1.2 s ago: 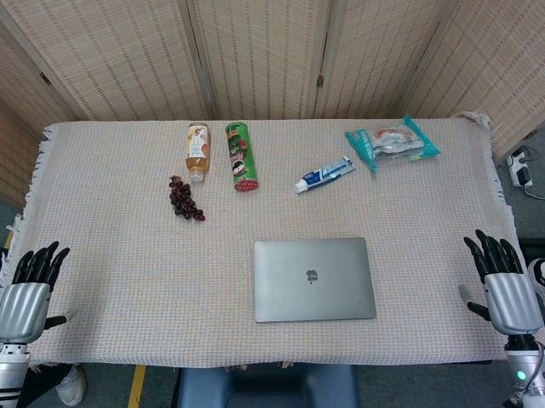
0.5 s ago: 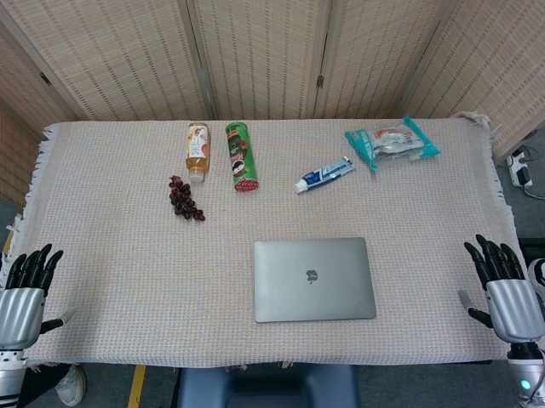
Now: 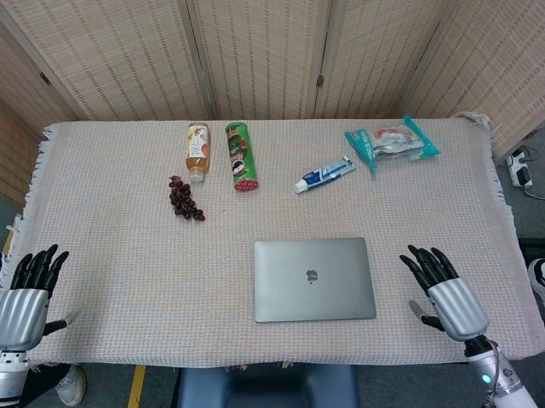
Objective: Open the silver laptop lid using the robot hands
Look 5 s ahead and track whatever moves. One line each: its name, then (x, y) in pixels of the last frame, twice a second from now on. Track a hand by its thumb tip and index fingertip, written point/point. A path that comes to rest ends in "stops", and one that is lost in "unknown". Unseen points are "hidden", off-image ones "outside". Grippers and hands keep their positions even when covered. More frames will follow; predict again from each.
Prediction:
silver laptop: (314, 280) (314, 280) (314, 280) (314, 279) (313, 276) (310, 269) (305, 256) (303, 249) (303, 246) stops
left robot hand: (78, 312)/(68, 252) (84, 315)/(78, 254) (84, 317)/(78, 257) (84, 319)/(78, 258) (85, 319)/(79, 258) (95, 319)/(92, 259) (139, 320)/(150, 268) (191, 319)/(217, 282) (224, 311)/(253, 280) (240, 305)/(269, 277) (243, 303)/(272, 278)
right robot hand: (410, 301)/(400, 256) (343, 317)/(318, 279) (316, 320)/(288, 290) (312, 319)/(284, 291) (311, 315)/(283, 288) (308, 307)/(279, 280) (300, 291)/(271, 264) (297, 276)/(269, 248) (297, 272)/(270, 244) (297, 271)/(270, 243) (300, 270)/(274, 243)

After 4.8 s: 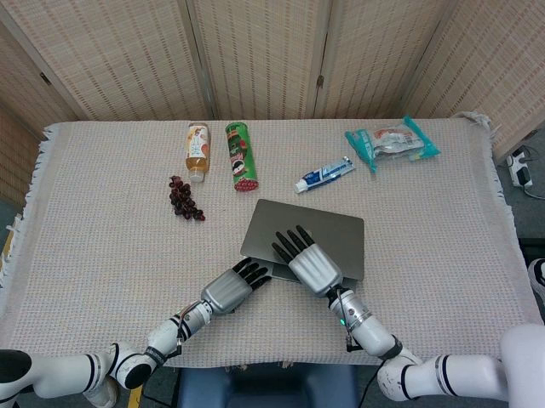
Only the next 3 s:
silver laptop: (304, 244) (304, 243) (305, 242) (306, 233) (306, 223) stops
left robot hand: (243, 303)/(272, 278) (244, 303)/(272, 277) (244, 303)/(272, 278) (244, 304)/(272, 279) (244, 304)/(272, 279) (238, 299)/(265, 272) (219, 275)/(240, 247)
right robot hand: (299, 271)/(272, 244) (302, 269)/(277, 242) (312, 233)/(291, 203) (328, 193)/(314, 162) (340, 165)/(335, 136) (349, 164)/(344, 130) (364, 185)/(349, 145)

